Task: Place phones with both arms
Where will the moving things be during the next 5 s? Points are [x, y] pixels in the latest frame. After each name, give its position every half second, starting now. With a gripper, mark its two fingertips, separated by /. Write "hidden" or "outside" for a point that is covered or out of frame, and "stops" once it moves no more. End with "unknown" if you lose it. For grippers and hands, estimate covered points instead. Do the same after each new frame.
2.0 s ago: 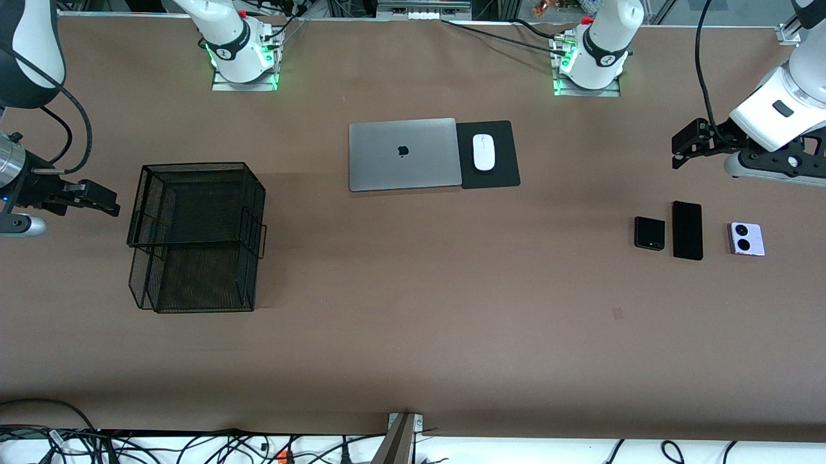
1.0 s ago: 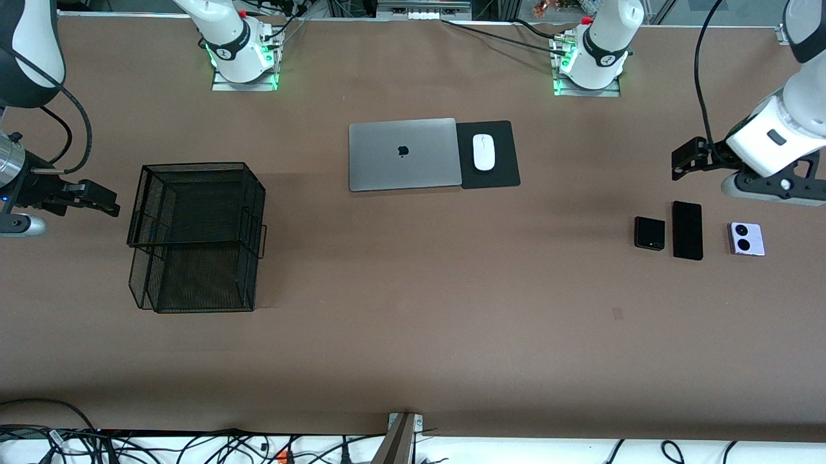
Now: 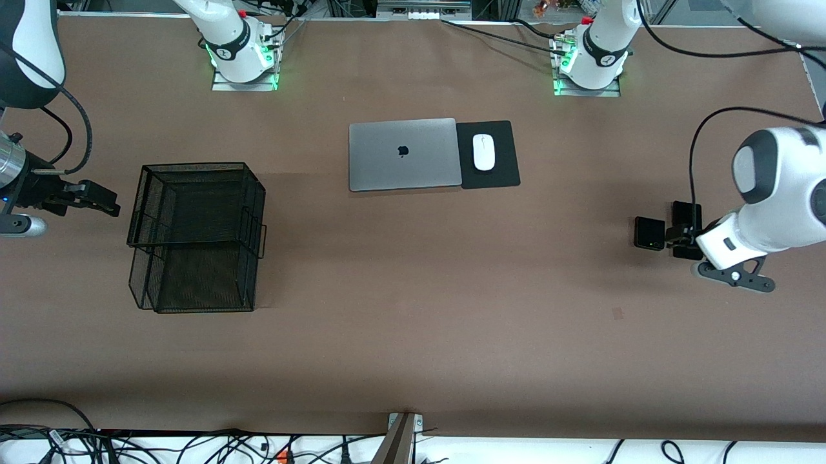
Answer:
small square black folding phone: [649, 233] [649, 233] [649, 233] [649, 233] [649, 233] [649, 233] [650, 234] [652, 236] [640, 242] [614, 252] [583, 260]
robot's left gripper: [670, 244]/[712, 255] [657, 248]/[695, 256] [642, 242]/[677, 247] [633, 241]/[667, 245] [633, 239]/[667, 243] [635, 240]/[669, 243] [638, 241]/[667, 244] [638, 241]/[667, 244] [646, 247]/[674, 250] [634, 257]/[663, 259] [571, 270]/[599, 269]

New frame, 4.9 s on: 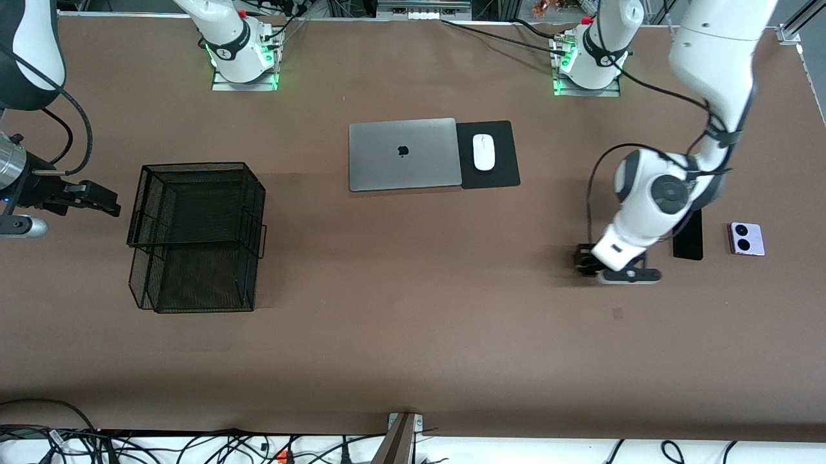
small square black folding phone: [591, 260] [523, 260] [455, 260] [395, 258] [376, 250] [376, 254] stops
robot's left gripper: [581, 268]/[609, 269] [481, 268]/[508, 264] [427, 271]/[455, 264] [387, 269]/[414, 262] [366, 262]/[394, 257] [366, 264]/[394, 261] [364, 261]/[397, 256] [406, 266]/[442, 263] [466, 262]/[503, 265] [549, 250]/[587, 260] [616, 243]/[655, 257]
robot's right gripper: [69, 212]/[117, 213] [68, 211]/[117, 213] [69, 211]/[117, 213] [69, 211]/[117, 213] [69, 211]/[117, 213] [69, 211]/[117, 213] [68, 211]/[116, 213] [68, 211]/[116, 213] [106, 212]/[152, 211] [228, 226]/[272, 225] [335, 233]/[373, 231]

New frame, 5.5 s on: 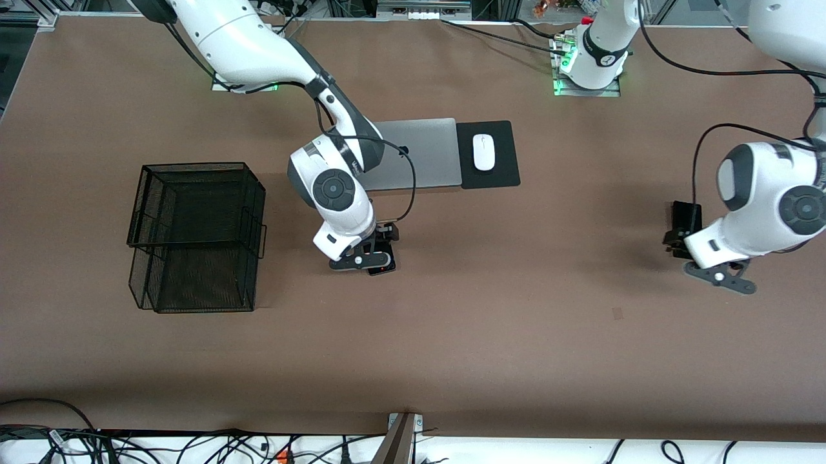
small square black folding phone: [378, 256] [378, 256] [378, 256] [378, 256] [378, 256] [378, 256] [366, 261] [310, 258] [200, 237] [141, 202] [147, 198]
robot's left gripper: [672, 248]/[712, 262] [699, 239]/[737, 249] [687, 233]/[723, 240] [684, 233]/[719, 239] [677, 238]/[711, 242] [674, 238]/[708, 243] stops
robot's right gripper: [351, 246]/[386, 243] [357, 255]/[390, 250] [359, 259]/[392, 252] [363, 260]/[395, 253] [363, 260]/[395, 253] [365, 261]/[393, 255] [365, 263]/[392, 257] [289, 266]/[323, 265] [177, 230]/[215, 234] [116, 195]/[152, 198] [137, 196]/[170, 198]

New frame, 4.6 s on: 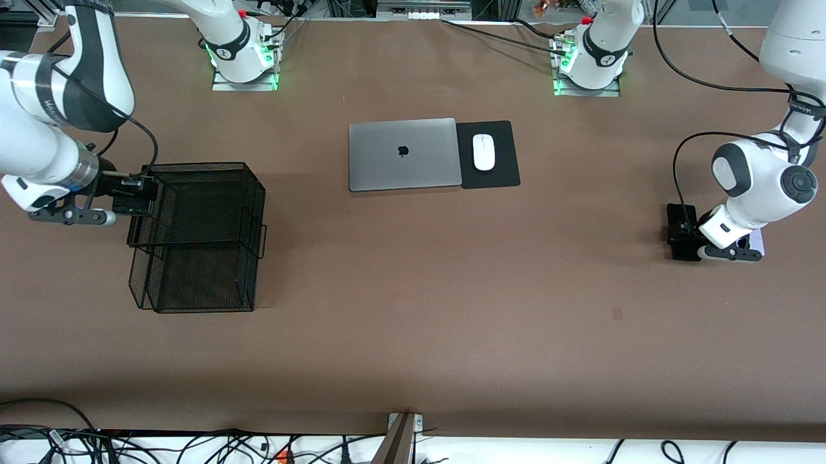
small square black folding phone: [133, 197] [149, 198] [156, 198] [161, 199] [173, 205] stops
long black smartphone: [683, 232] [688, 235] [667, 242] [623, 251] [583, 250] [549, 251] [505, 252] [460, 254] [427, 249] [404, 241] [385, 231]
robot's left gripper: [672, 241]/[699, 244] [676, 243]/[703, 246] [657, 252]/[685, 254] [610, 262]/[638, 263] [572, 262]/[601, 260] [537, 264]/[566, 259] [487, 265]/[514, 257] [449, 267]/[476, 258] [414, 259]/[442, 255] [390, 258]/[419, 260] [368, 242]/[396, 244]
robot's right gripper: [119, 194]/[153, 197] [137, 197]/[169, 199] [143, 201]/[175, 200] [146, 196]/[178, 195] [158, 202]/[196, 198] [154, 212]/[194, 208] [120, 202]/[165, 196] [120, 207]/[166, 202] [121, 193]/[165, 189] [54, 127]/[102, 120] [102, 140]/[153, 136]

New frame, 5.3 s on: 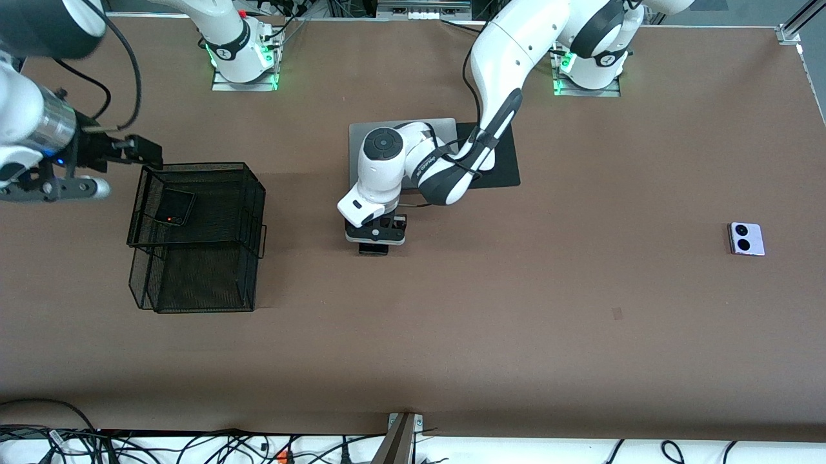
long black smartphone: [374, 226] [374, 236] [376, 243] stops
robot's left gripper: [360, 236]/[388, 238] [361, 249]/[389, 251] [360, 255]/[394, 256] [375, 259]/[410, 258] [442, 267]/[480, 268] [512, 269]/[550, 275] [596, 262]/[636, 275] [648, 257]/[688, 273] [709, 254]/[750, 272] [746, 244]/[788, 255] [764, 228]/[805, 233]
robot's right gripper: [108, 168]/[159, 165] [129, 184]/[179, 182] [132, 185]/[182, 182] [168, 200]/[216, 194] [187, 211]/[234, 205] [277, 222]/[320, 220] [332, 240]/[371, 237] [357, 251]/[390, 244] stops

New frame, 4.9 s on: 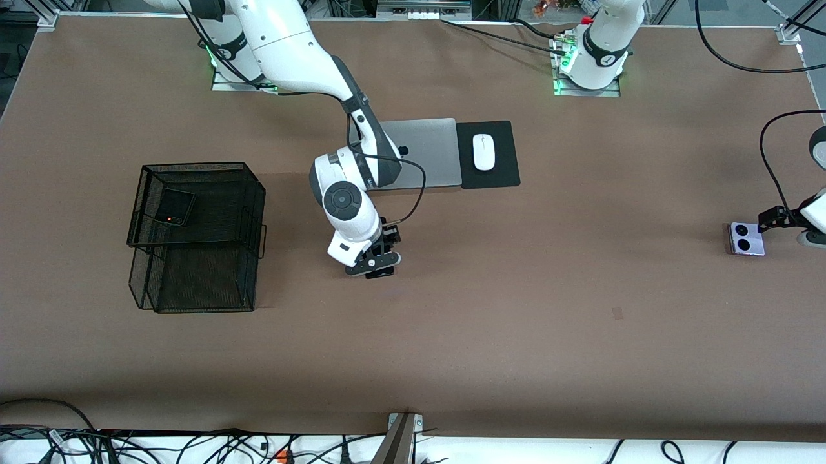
long black smartphone: [377, 246] [367, 253] [291, 234] [202, 209] [203, 206] [212, 207] [206, 211] stops
lilac folding phone: [746, 238] [746, 238] [746, 238] [746, 238] [746, 238] [746, 238] [747, 238] [748, 241] [747, 247] [731, 254] [679, 260]
robot's left gripper: [763, 230]/[804, 235] [754, 228]/[792, 231] [741, 236]/[777, 239] [735, 239]/[771, 242] [733, 240]/[769, 243] [731, 241]/[766, 243] [732, 242]/[763, 243] [733, 242]/[762, 243] [734, 250]/[764, 250] [716, 258]/[746, 255] [669, 268]/[700, 260]
robot's right gripper: [362, 252]/[389, 245] [357, 257]/[385, 250] [266, 249]/[301, 247] [180, 213]/[215, 213] [198, 200]/[232, 201] [197, 204]/[230, 206] [188, 210]/[220, 212] stops

